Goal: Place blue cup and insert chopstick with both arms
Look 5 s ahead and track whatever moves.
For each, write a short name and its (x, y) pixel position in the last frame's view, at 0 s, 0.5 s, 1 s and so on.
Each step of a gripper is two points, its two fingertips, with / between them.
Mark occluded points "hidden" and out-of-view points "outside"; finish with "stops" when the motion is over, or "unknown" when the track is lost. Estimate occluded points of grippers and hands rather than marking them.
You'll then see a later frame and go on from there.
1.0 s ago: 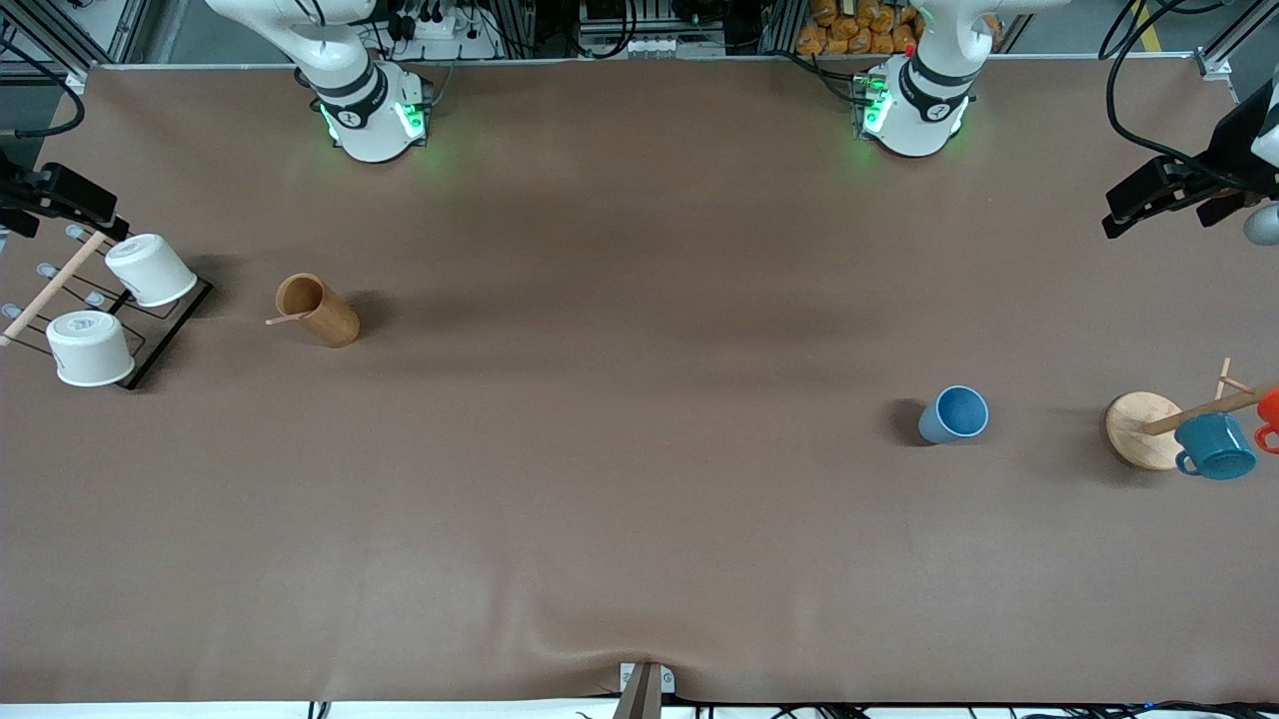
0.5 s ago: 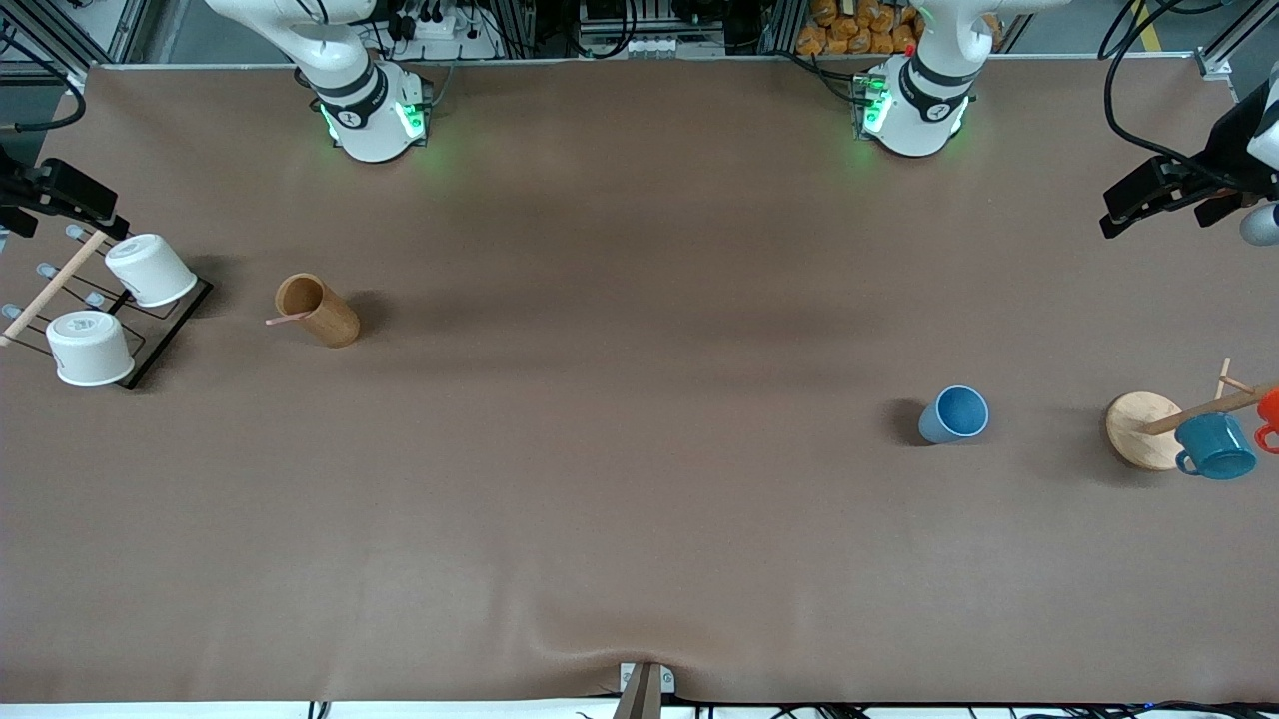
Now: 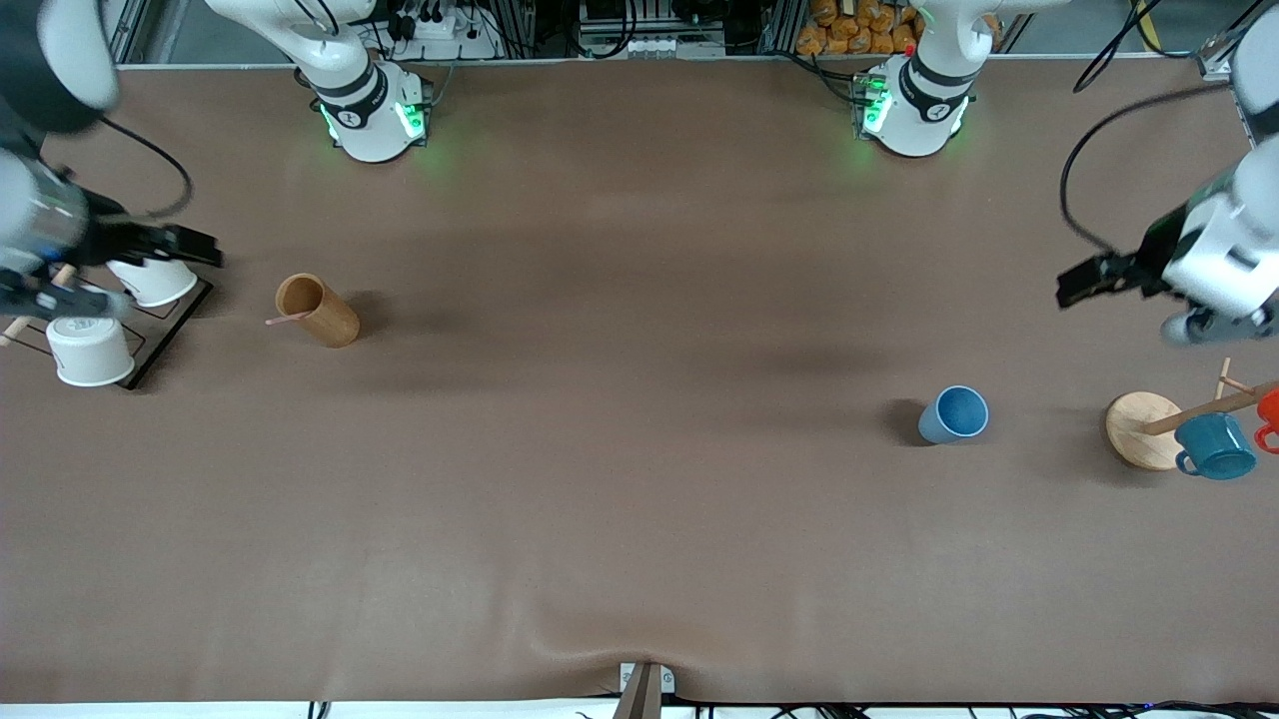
blue cup: (953, 415) (953, 415) (953, 415) (953, 415) (945, 413) (812, 380) (675, 337) (624, 324) stops
pink chopstick: (302, 316) (302, 316) (302, 316) (302, 316) (308, 306) (264, 285) (314, 282) (402, 310) (437, 315) (456, 311) (521, 308)
robot's left gripper: (1062, 302)/(1138, 291) (1019, 370)/(1082, 359) (985, 405)/(1043, 397) (969, 410)/(1004, 405) (971, 409)/(974, 409) (852, 386)/(855, 386) (689, 324)/(692, 323) (636, 307)/(639, 306) (639, 319)/(642, 318) (620, 332)/(656, 324) (722, 366)/(781, 340)
robot's right gripper: (146, 259)/(217, 260) (239, 296)/(291, 298) (265, 314)/(295, 315) (270, 320)/(284, 321) (267, 311)/(273, 311) (201, 277)/(208, 277) (248, 265)/(256, 265) (354, 296)/(360, 298) (399, 310)/(404, 312) (405, 299)/(410, 302) (483, 293)/(488, 297)

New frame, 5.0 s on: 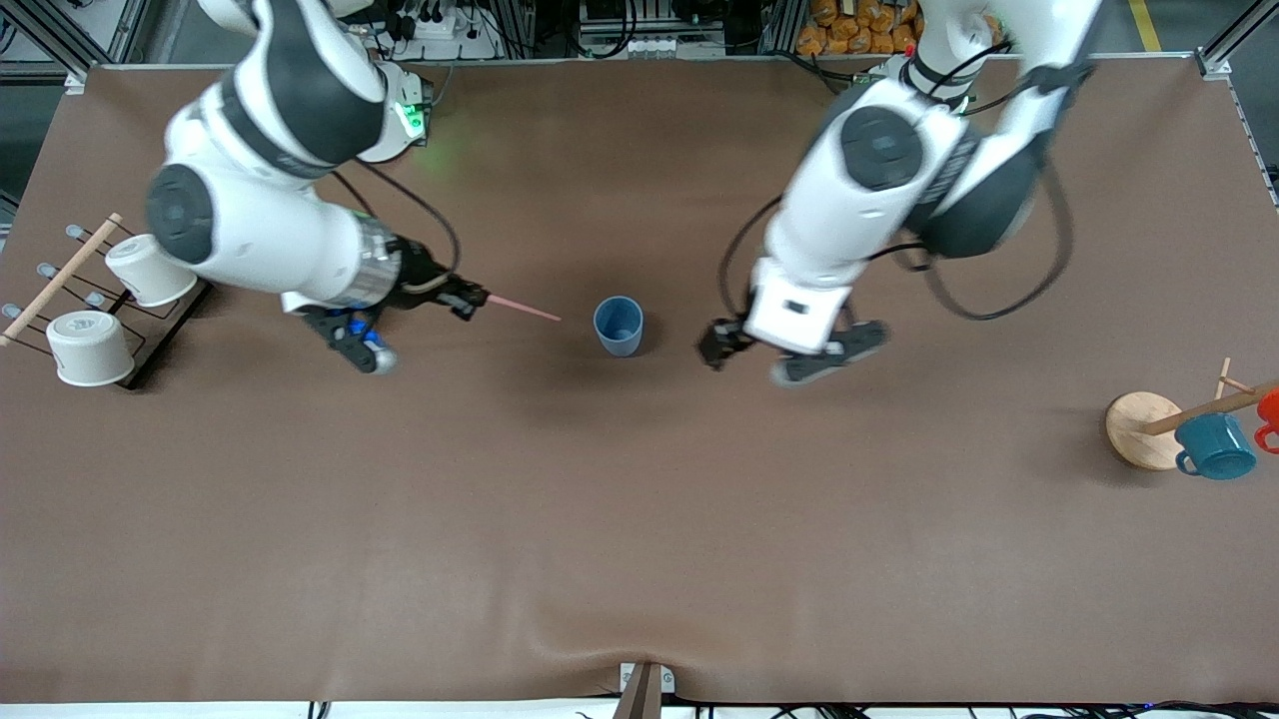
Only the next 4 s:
pink chopstick: (520, 308) (563, 308) (596, 311) (596, 322) stops
robot's left gripper: (718, 365)/(777, 340) (840, 389)/(901, 358) (928, 374)/(994, 344) (1052, 327)/(1133, 308) (1120, 296)/(1212, 290) (1121, 279)/(1213, 274) (1101, 278)/(1189, 276) (1099, 275)/(1186, 274) (1097, 265)/(1185, 264)
robot's right gripper: (481, 294)/(485, 297) (531, 290)/(535, 293) (570, 289)/(574, 293) (509, 272)/(542, 304) (281, 301)/(338, 325) (112, 312)/(178, 313) (81, 241)/(152, 239) (78, 248)/(153, 246) (80, 252)/(157, 250)

